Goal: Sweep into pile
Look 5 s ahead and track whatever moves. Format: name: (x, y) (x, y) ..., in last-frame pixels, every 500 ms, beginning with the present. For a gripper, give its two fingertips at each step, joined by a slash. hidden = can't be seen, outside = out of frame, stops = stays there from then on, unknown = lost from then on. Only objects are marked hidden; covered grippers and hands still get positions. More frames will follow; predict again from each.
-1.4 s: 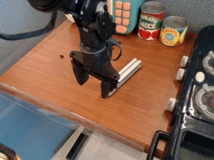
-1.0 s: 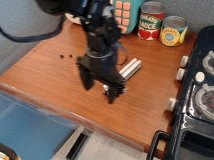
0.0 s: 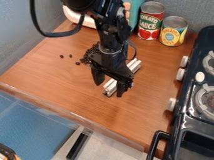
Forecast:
silver aluminum bar: (122, 77) (122, 75) (123, 72) (123, 70) (126, 65) (130, 61) (133, 56) (135, 52) (135, 51) (134, 51) (129, 50)
black robot gripper: (98, 85)/(119, 97) (102, 85)/(120, 94) (105, 85)/(121, 92) (109, 85)/(122, 89) (116, 82)/(129, 84) (123, 77)/(136, 78) (130, 72)/(143, 71) (134, 68)/(146, 67) (134, 68)/(147, 65) (134, 67)/(146, 65) (130, 66)/(142, 63)

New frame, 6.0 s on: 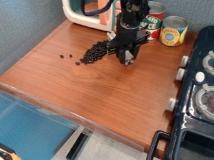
silver aluminum bar: (120, 48) (122, 45) (123, 45) (124, 46) (125, 47) (126, 48) (123, 48) (116, 51) (113, 53) (115, 48) (122, 43)
black robot gripper: (123, 63)/(134, 59) (124, 60)/(136, 56) (126, 60)/(137, 56) (127, 62)/(138, 58) (127, 63)/(139, 59) (128, 64)/(139, 60) (125, 64)/(136, 60) (119, 67)/(130, 63) (116, 69)/(127, 65) (118, 63)/(130, 59) (125, 60)/(136, 56)

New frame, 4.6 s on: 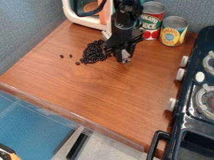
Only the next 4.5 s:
silver aluminum bar: (116, 46) (122, 44) (123, 47) (123, 50) (124, 51) (122, 51) (115, 53) (108, 56) (106, 56) (115, 51)
black beans: (95, 53) (95, 53) (95, 53) (95, 53) (95, 53) (94, 53) (94, 53) (91, 55) (86, 57) (84, 58)
black robot gripper: (119, 61)/(131, 57) (125, 60)/(136, 56) (125, 63)/(137, 59) (125, 66)/(137, 62) (126, 67)/(138, 63) (123, 67)/(135, 63) (117, 70)/(129, 66) (110, 73)/(122, 69) (109, 73)/(120, 69) (119, 67)/(130, 63)

